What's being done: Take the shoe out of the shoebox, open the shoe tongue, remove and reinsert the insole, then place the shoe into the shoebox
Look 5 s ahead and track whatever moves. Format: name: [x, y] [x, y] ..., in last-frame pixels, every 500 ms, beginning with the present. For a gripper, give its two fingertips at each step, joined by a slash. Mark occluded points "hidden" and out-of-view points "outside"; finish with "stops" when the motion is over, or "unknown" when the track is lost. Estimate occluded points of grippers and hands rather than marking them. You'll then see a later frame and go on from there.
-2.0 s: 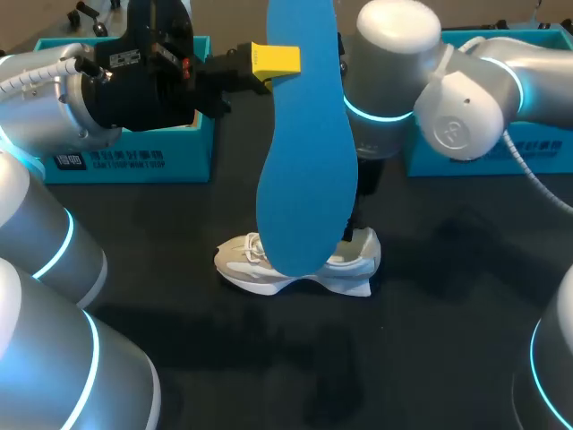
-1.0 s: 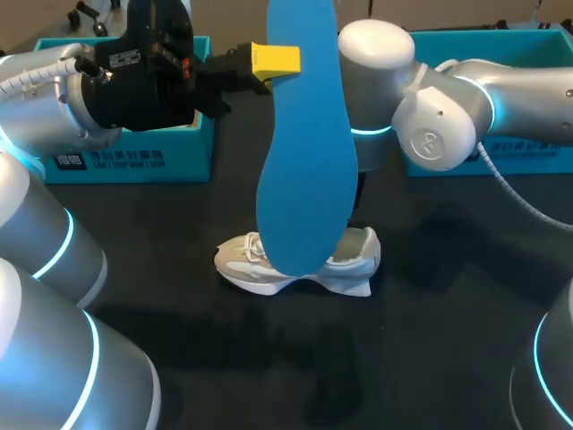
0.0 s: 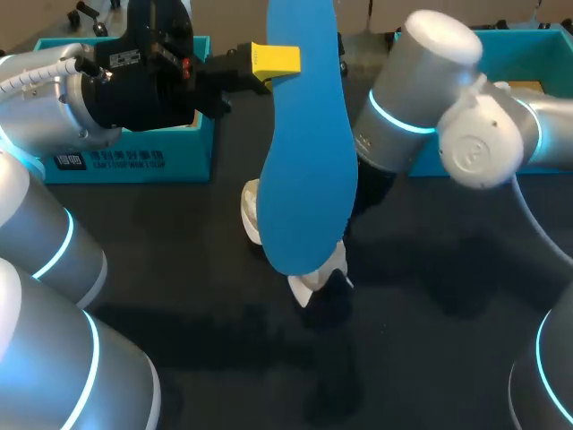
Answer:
white and beige sneaker: [295, 240] [303, 236] [308, 235] [324, 238] [322, 249] [321, 254] stops
robot's right gripper: [325, 243]/[327, 242] [329, 248]/[331, 248] [334, 251]/[336, 251] [350, 256]/[351, 256] [346, 268]/[348, 268] [336, 268]/[347, 270] [328, 248]/[367, 261] [329, 234]/[367, 246] [344, 212]/[374, 224] [374, 176]/[388, 201] [400, 147]/[401, 175]

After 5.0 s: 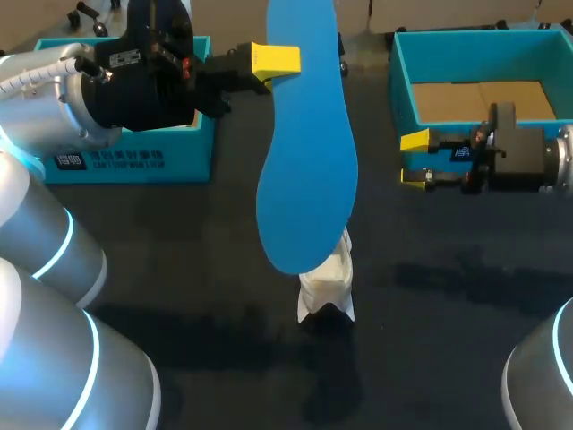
black and blue insole: [306, 133] [304, 121] [292, 107] [278, 97] [276, 99] [274, 113] [277, 128] [276, 160] [290, 175] [303, 179] [313, 173]
robot's left gripper: [300, 63]/[298, 61] [300, 62]/[298, 60] [277, 67]/[276, 68] [261, 77]/[259, 80] [259, 86]/[258, 89] [254, 116]/[253, 120] [254, 141]/[254, 144] [257, 175]/[257, 177] [280, 196]/[280, 198] [299, 205]/[299, 206] [315, 192]/[314, 193]
robot's right gripper: [400, 147]/[401, 175] [398, 146]/[400, 174] [399, 146]/[400, 174] [398, 146]/[400, 174] [398, 146]/[400, 174] [399, 146]/[400, 174] [400, 144]/[401, 172] [394, 135]/[391, 169] [368, 125]/[367, 164] [346, 134]/[346, 163] [332, 145]/[332, 167]

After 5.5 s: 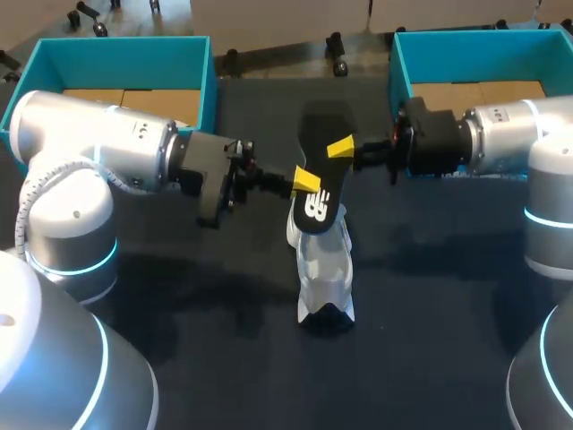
black and blue insole: [323, 167] [326, 169] [329, 178] [325, 182] [322, 182] [320, 182] [317, 183] [309, 183] [306, 182] [309, 184] [319, 187]
robot's left gripper: [318, 188]/[317, 189] [312, 181]/[302, 203] [296, 169]/[269, 197] [301, 152]/[262, 175] [315, 133]/[266, 150] [329, 115]/[274, 128] [336, 111]/[278, 118] [341, 114]/[282, 117] [344, 110]/[284, 114] [335, 107]/[277, 118] [321, 106]/[266, 127]
robot's right gripper: [328, 154]/[328, 157] [331, 156]/[331, 158] [334, 167]/[334, 169] [328, 170]/[328, 172] [326, 169]/[326, 171] [323, 169]/[323, 171] [321, 171]/[321, 172] [313, 170]/[313, 172] [309, 169]/[309, 171] [313, 171]/[313, 173] [323, 174]/[323, 175]

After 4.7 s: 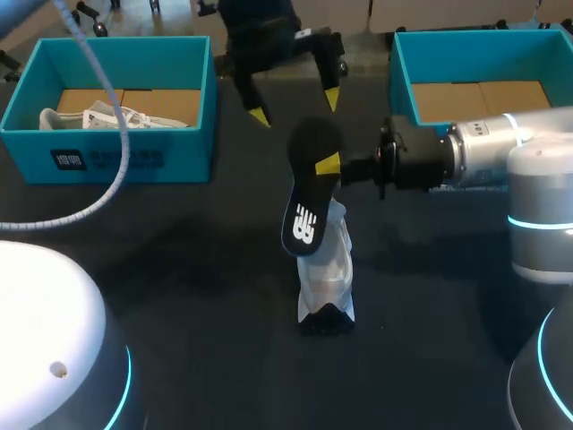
black and blue insole: [312, 185] [323, 188] [333, 185] [338, 181] [329, 174] [323, 175] [316, 177] [312, 186] [303, 197] [286, 209] [283, 221]
robot's left gripper: [329, 108]/[272, 122] [317, 103]/[266, 130] [312, 110]/[274, 147] [298, 117]/[276, 159] [292, 123]/[286, 167] [306, 131]/[307, 162] [319, 140]/[319, 154] [317, 153]/[317, 156] [307, 167]/[307, 170] [295, 179]/[295, 182] [292, 193]/[292, 197]
robot's right gripper: [316, 172]/[316, 173] [328, 174]/[328, 175] [339, 173]/[339, 174] [345, 165]/[345, 167] [335, 159]/[335, 161] [324, 162]/[324, 164] [319, 164]/[319, 166] [317, 166]/[318, 167] [335, 159]/[341, 185] [342, 169]/[364, 189] [336, 172]/[367, 182]

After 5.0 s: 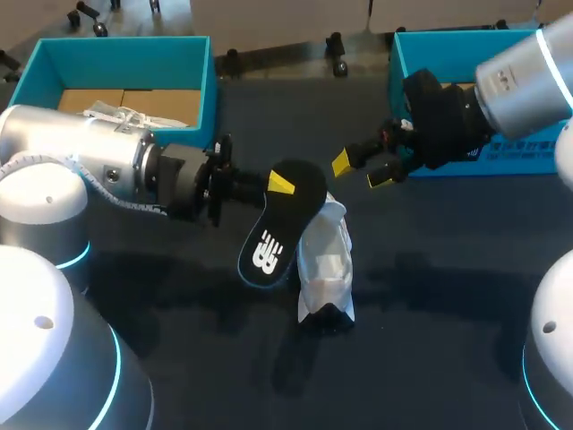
black and blue insole: [283, 221] [280, 219] [278, 218] [278, 219] [277, 226] [278, 232] [282, 238] [284, 245] [285, 253] [289, 261] [301, 271]
robot's left gripper: [292, 193]/[292, 197] [292, 194]/[291, 197] [290, 191]/[289, 194] [286, 195]/[286, 198] [288, 205]/[287, 209] [284, 207]/[284, 211] [292, 217]/[291, 221] [294, 227]/[294, 230] [294, 230]/[294, 233] [298, 241]/[298, 245] [309, 250]/[309, 254]
robot's right gripper: [336, 172]/[367, 182] [332, 170]/[367, 179] [342, 186]/[376, 182] [352, 202]/[376, 176] [347, 193]/[371, 169] [357, 211]/[372, 173] [377, 244]/[379, 198] [378, 251]/[379, 206] [380, 256]/[380, 210] [403, 265]/[398, 218] [415, 267]/[408, 220]

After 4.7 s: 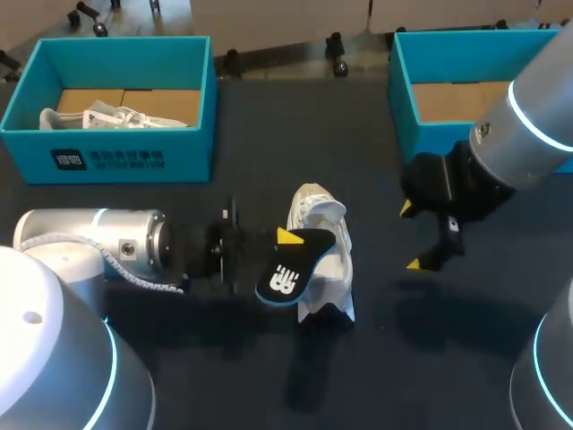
black and blue insole: [294, 264] [306, 275] [301, 288] [297, 298] [295, 300] [296, 301] [295, 302] [297, 301] [302, 297] [308, 294] [314, 294]
robot's left gripper: [302, 245]/[302, 248] [313, 255]/[312, 259] [308, 267]/[308, 270] [303, 277]/[303, 281] [302, 277]/[302, 280] [302, 280]/[302, 283] [303, 278]/[303, 281] [303, 281]/[303, 284] [307, 279]/[307, 283] [313, 272]/[313, 276] [322, 273]/[322, 276]

